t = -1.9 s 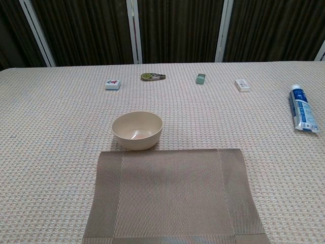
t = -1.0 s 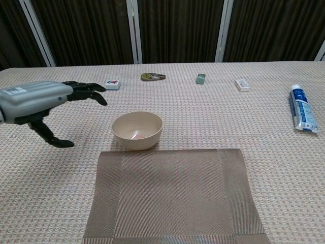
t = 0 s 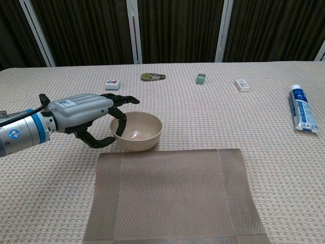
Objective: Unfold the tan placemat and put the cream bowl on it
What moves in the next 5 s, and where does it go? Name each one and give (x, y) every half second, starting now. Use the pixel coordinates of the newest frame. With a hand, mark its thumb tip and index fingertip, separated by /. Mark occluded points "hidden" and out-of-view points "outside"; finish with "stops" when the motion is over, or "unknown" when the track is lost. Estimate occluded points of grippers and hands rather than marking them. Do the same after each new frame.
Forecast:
cream bowl: (137, 131) (70, 101) (10, 90) (0, 111) (0, 116) stops
left robot hand: (114, 139)/(118, 135) (47, 107)/(51, 101) outside outside (6, 128)/(34, 82) (41, 198)/(70, 166) (48, 243)/(90, 237) (79, 243)/(96, 243) (88, 243)/(100, 243) (95, 243)/(103, 243) (97, 243)/(103, 243)

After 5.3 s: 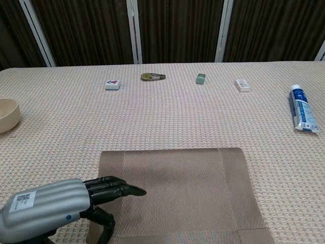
tan placemat: (176, 199) (179, 198) (174, 196) (179, 159) (161, 165) (152, 172) stops
left robot hand: (96, 243)/(101, 243) (112, 208)/(117, 206) (126, 147)/(129, 141) (117, 79)/(116, 70) (85, 81)/(81, 61) (55, 88)/(46, 48) (34, 82)/(22, 35) outside outside outside outside
right robot hand: outside outside outside outside outside outside outside (284, 219)/(221, 164) (252, 230)/(194, 187) (245, 223)/(192, 182) (239, 214)/(196, 182)

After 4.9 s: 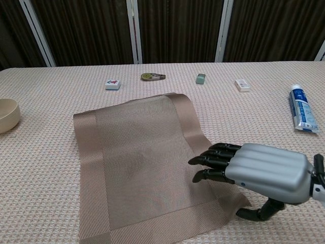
tan placemat: (151, 170) (152, 171) (154, 174) (185, 170) (222, 156) (228, 138) (221, 135) (217, 137) stops
left robot hand: outside outside outside outside outside outside outside (4, 131)/(28, 65) (65, 149)/(93, 116) (93, 151)/(116, 128) (111, 152)/(132, 132)
right robot hand: (238, 212)/(194, 181) (244, 214)/(225, 198) (250, 214)/(247, 207) (286, 170)/(283, 164) (306, 102)/(302, 98) (287, 62)/(271, 56) (288, 52)/(254, 41) outside outside outside outside

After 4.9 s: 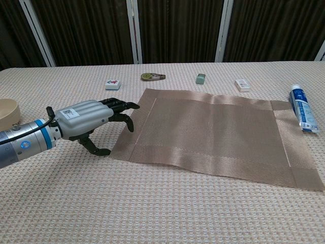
tan placemat: (217, 137) (219, 137) (220, 137) (221, 136) (216, 142) (200, 156) (173, 168) (156, 173) (150, 177) stops
left robot hand: (110, 152)/(132, 131) (116, 151)/(135, 139) (121, 150)/(129, 146) (125, 150)/(131, 147) (118, 158)/(124, 155) (96, 181)/(103, 180) (51, 192)/(59, 192) (26, 195)/(37, 193) (12, 203)/(32, 190) (0, 176)/(41, 122) (0, 127)/(4, 77)

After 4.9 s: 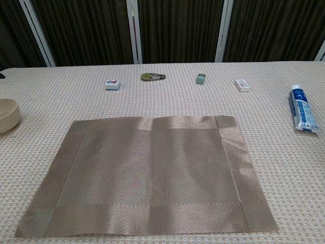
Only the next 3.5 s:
cream bowl: (0, 116) (0, 116) (0, 116) (6, 116) (55, 112) (123, 150) (143, 162) (145, 163)
left robot hand: (0, 127)/(4, 77) outside outside outside (37, 113)/(42, 110) (93, 152)/(98, 150) (103, 181)/(141, 140) (65, 141)/(95, 75)

